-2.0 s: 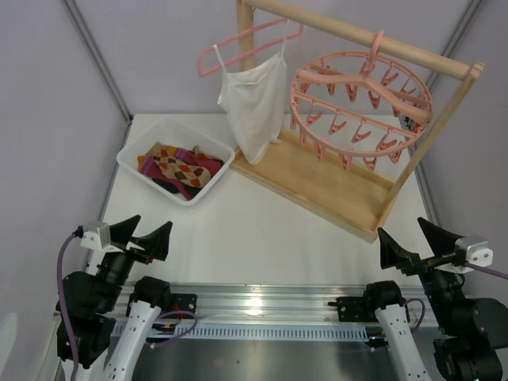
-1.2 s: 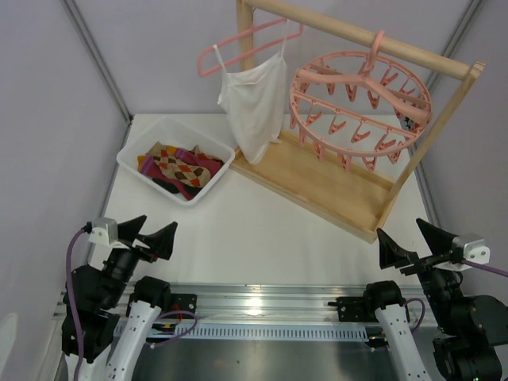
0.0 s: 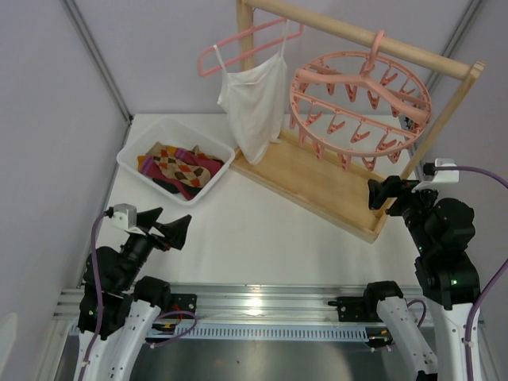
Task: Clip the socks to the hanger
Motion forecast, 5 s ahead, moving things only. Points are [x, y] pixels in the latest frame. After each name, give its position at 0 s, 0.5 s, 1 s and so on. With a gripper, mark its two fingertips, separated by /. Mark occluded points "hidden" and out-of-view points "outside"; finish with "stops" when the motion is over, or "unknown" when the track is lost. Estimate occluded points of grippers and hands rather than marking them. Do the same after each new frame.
robot's left gripper: [163, 207]/[189, 214] [162, 207]/[188, 213] [161, 207]/[188, 213] [162, 208]/[188, 214] [161, 208]/[188, 214] [161, 208]/[188, 214] [161, 208]/[188, 214] [161, 208]/[188, 214] [161, 208]/[188, 214] [164, 208]/[190, 213] [170, 200]/[197, 200]
robot's right gripper: [371, 179]/[402, 179] [358, 174]/[388, 173] [351, 172]/[380, 170] [355, 165]/[383, 163] [356, 158]/[383, 156] [354, 157]/[380, 155] [354, 157]/[378, 155] [360, 156]/[376, 155] [361, 155]/[373, 155] [362, 156]/[371, 156] [356, 155]/[366, 155]

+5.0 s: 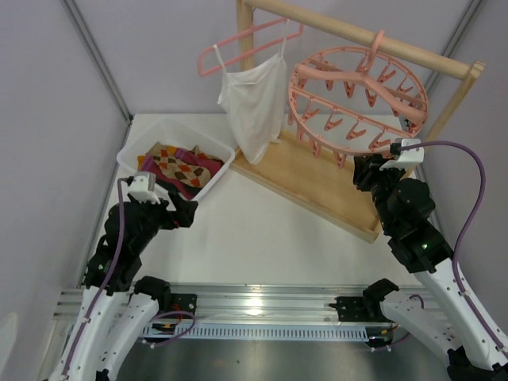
white plastic basket: [175, 160] [175, 160] [174, 163] [172, 173] [172, 176] [172, 177] [178, 188] [185, 201] [189, 207] stops
tan argyle sock: [180, 167] [180, 167] [179, 170] [178, 180] [178, 185] [179, 187] [182, 196] [186, 207] [187, 212] [187, 212] [191, 206]
robot's left gripper: [169, 201]/[196, 202] [177, 173]/[204, 167] [182, 181]/[204, 172] [167, 210]/[191, 199] [160, 178]/[182, 166] [173, 189]/[181, 185] [187, 214]/[189, 214] [172, 185]/[185, 179] [173, 189]/[183, 184] [175, 191]/[182, 187] [174, 190]/[174, 190]
robot's right gripper: [357, 155]/[366, 156] [353, 156]/[362, 156] [354, 158]/[363, 158] [352, 159]/[361, 158] [348, 159]/[357, 158] [347, 161]/[356, 160] stops

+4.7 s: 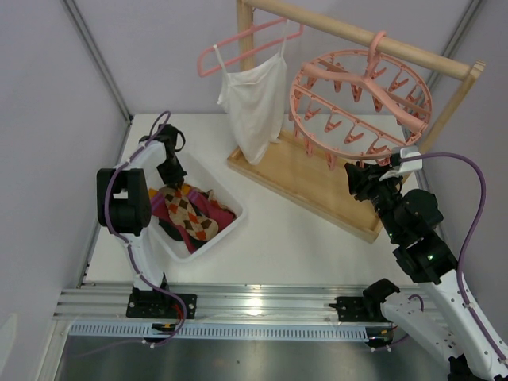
tan argyle sock: [187, 212] [195, 200] [202, 187] [201, 185] [184, 200] [180, 207] [180, 211] [180, 216] stops
robot's left gripper: [177, 189]/[178, 189] [169, 183]/[169, 183] [194, 167]/[194, 167] [191, 156]/[191, 156] [174, 170]/[174, 170] [173, 175]/[173, 175] [168, 177]/[168, 177] [162, 182]/[190, 177] stops
robot's right gripper: [346, 163]/[355, 162] [347, 163]/[356, 162] [346, 162]/[355, 161] [345, 163]/[353, 163] [343, 164]/[351, 164] [341, 175]/[352, 176] [342, 179]/[362, 179] [355, 174]/[382, 174] [356, 164]/[383, 164] [362, 159]/[389, 159] [368, 155]/[395, 156]

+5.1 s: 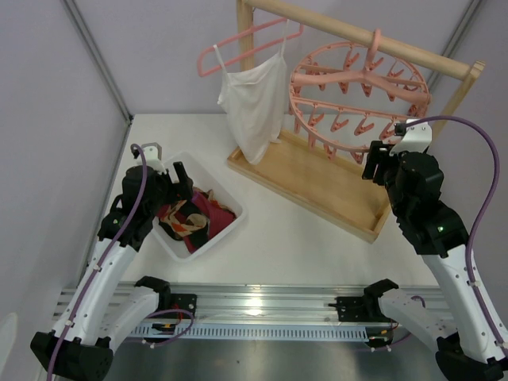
pink round clip hanger: [359, 97] [348, 95] [350, 98] stops
robot's right gripper: [370, 154]/[396, 155] [364, 151]/[389, 150] [360, 153]/[385, 150] [362, 153]/[387, 151] [357, 153]/[380, 151] [355, 154]/[378, 151] [354, 155]/[376, 152] [351, 156]/[372, 154] stops

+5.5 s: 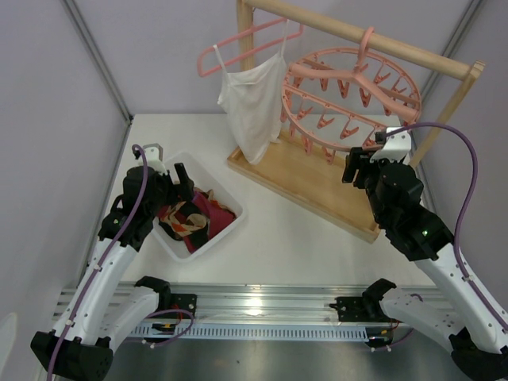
robot's right gripper: [348, 156]/[375, 156] [351, 155]/[377, 156] [351, 155]/[375, 156] [353, 154]/[375, 156] [351, 153]/[376, 156] [347, 153]/[373, 155] [349, 151]/[375, 154] [347, 150]/[373, 153] [354, 150]/[372, 153] [364, 149]/[368, 150] [367, 147]/[375, 148]

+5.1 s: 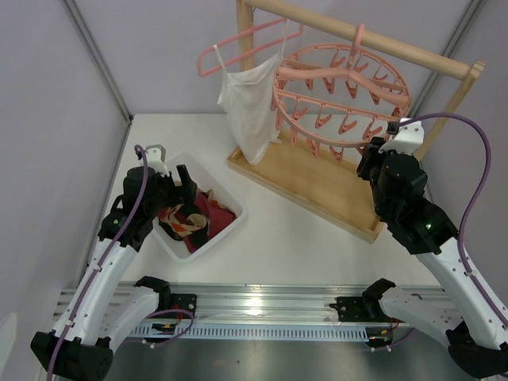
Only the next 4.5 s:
robot's right gripper: [366, 147]/[375, 149] [361, 152]/[383, 154] [349, 158]/[378, 157] [341, 159]/[368, 156] [340, 155]/[367, 154] [338, 159]/[366, 159] [330, 161]/[358, 159] [329, 156]/[357, 155] [327, 153]/[353, 153] [327, 152]/[352, 153]

